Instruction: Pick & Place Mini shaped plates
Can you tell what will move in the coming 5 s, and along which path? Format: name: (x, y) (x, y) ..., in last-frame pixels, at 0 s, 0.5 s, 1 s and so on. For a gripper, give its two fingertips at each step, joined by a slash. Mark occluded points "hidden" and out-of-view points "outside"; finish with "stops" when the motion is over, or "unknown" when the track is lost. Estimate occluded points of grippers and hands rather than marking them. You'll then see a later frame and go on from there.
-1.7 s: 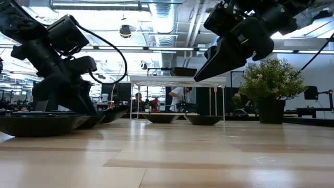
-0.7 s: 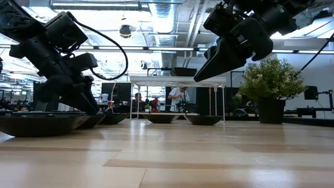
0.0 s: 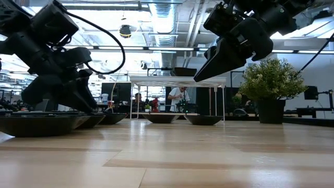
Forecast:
small black plate: (109, 119) (109, 119) (109, 119) (109, 119) (109, 119) (109, 119) (109, 119) (108, 118) (103, 115) (111, 103) (127, 79)
robot's left gripper: (97, 118)/(92, 122) (96, 116)/(91, 121) (92, 120)/(86, 124) (91, 121)/(85, 126) (91, 122)/(87, 126) (91, 123)/(86, 127) (91, 123)/(86, 127) (89, 124)/(87, 126) (89, 124)/(89, 124) (101, 111)/(101, 111) (120, 86)/(120, 86)

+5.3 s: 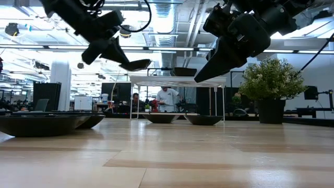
small black plate: (135, 65) (144, 48) (151, 60) (155, 66) (155, 70) (156, 76) stops
robot's left gripper: (128, 73)/(128, 73) (138, 55)/(138, 55) (150, 71)/(150, 71) (150, 71)/(150, 71) (150, 73)/(150, 73) (149, 73)/(149, 75) (144, 64)/(144, 65) (109, 80)/(107, 80) (106, 73)/(103, 72) (108, 70)/(105, 69) (107, 70)/(105, 69)
robot's right gripper: (197, 79)/(195, 81) (197, 79)/(195, 81) (197, 78)/(196, 81) (198, 78)/(196, 81) (198, 78)/(197, 81) (198, 78)/(197, 81) (199, 80)/(198, 82) (199, 79)/(197, 82) (192, 81)/(194, 81) (211, 102)/(215, 101) (241, 92)/(246, 89)

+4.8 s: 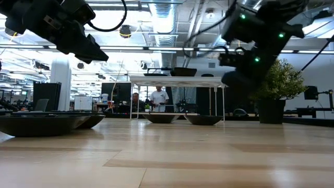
small black plate: (204, 120) (204, 120) (204, 120) (204, 120) (203, 119) (202, 118) (200, 117) (196, 106) (183, 84) (170, 66) (166, 57)
robot's left gripper: (108, 70)/(105, 69) (108, 70)/(105, 69) (110, 66)/(108, 65) (110, 67)/(107, 65) (110, 67)/(107, 65) (110, 67)/(107, 65) (110, 67)/(107, 65) (110, 67)/(107, 65) (114, 61)/(111, 61) (124, 40)/(122, 42) (126, 38)/(125, 41)
robot's right gripper: (225, 108)/(228, 105) (245, 88)/(250, 88) (226, 90)/(230, 93) (214, 107)/(222, 109) (206, 120)/(213, 121) (207, 120)/(212, 121) (208, 120)/(209, 121) (204, 105)/(205, 105) (195, 87)/(195, 87) (177, 63)/(177, 63) (175, 61)/(175, 61)

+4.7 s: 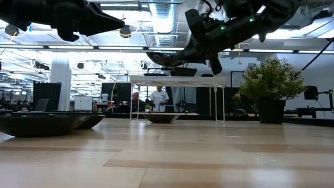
small black plate: (165, 60) (166, 55) (166, 51) (166, 50) (166, 47) (165, 45) (165, 43) (163, 42) (160, 44) (155, 47) (151, 51)
robot's left gripper: (124, 35)/(123, 36) (134, 36)/(134, 42) (148, 42)/(147, 50) (152, 48)/(151, 56) (154, 47)/(153, 55) (154, 47)/(153, 55) (154, 49)/(153, 52) (154, 50)/(153, 51) (153, 50)/(153, 51) (152, 50)/(152, 51) (151, 58)/(151, 59)
robot's right gripper: (175, 60)/(175, 60) (175, 59)/(175, 59) (174, 52)/(174, 52) (173, 52)/(173, 52) (171, 49)/(171, 49) (171, 46)/(171, 46) (171, 44)/(171, 45) (170, 39)/(171, 40) (164, 25)/(166, 30) (168, 29)/(173, 38) (188, 8)/(192, 20)

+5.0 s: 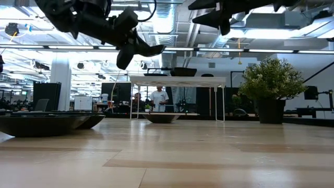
small black plate: (151, 51) (153, 56) (155, 62) (156, 67) (156, 73) stops
small black plate: (79, 121) (79, 121) (79, 121) (79, 121) (79, 121) (79, 121) (79, 121) (79, 121) (79, 120) (80, 113) (80, 112)
robot's left gripper: (151, 58)/(151, 59) (153, 49)/(153, 50) (158, 63)/(158, 63) (156, 70)/(156, 71) (157, 69)/(158, 72) (157, 67)/(158, 71) (129, 62)/(130, 64) (78, 98)/(73, 94) (76, 119)/(73, 116) (69, 126)/(65, 123) (65, 132)/(62, 129)
robot's right gripper: (188, 8)/(192, 20) (184, 17)/(188, 28) (184, 18)/(189, 29) (184, 18)/(189, 29) (184, 18)/(189, 29) (185, 14)/(188, 23) (197, 31)/(200, 38) stops

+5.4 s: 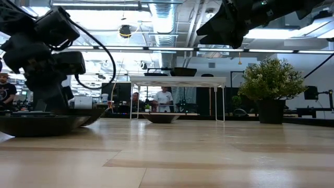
small black plate: (81, 117) (82, 119) (82, 120) (83, 120) (84, 119) (84, 119) (82, 119) (89, 106) (101, 85) (114, 66) (134, 58)
robot's left gripper: (67, 129)/(64, 126) (72, 122)/(68, 119) (71, 121)/(68, 118) (73, 127)/(69, 124) (73, 125)/(69, 122) (72, 136)/(68, 134) (71, 134)/(68, 132) (70, 132)/(70, 132) (79, 122)/(79, 122) (104, 80)/(104, 79) (124, 46)/(124, 46)

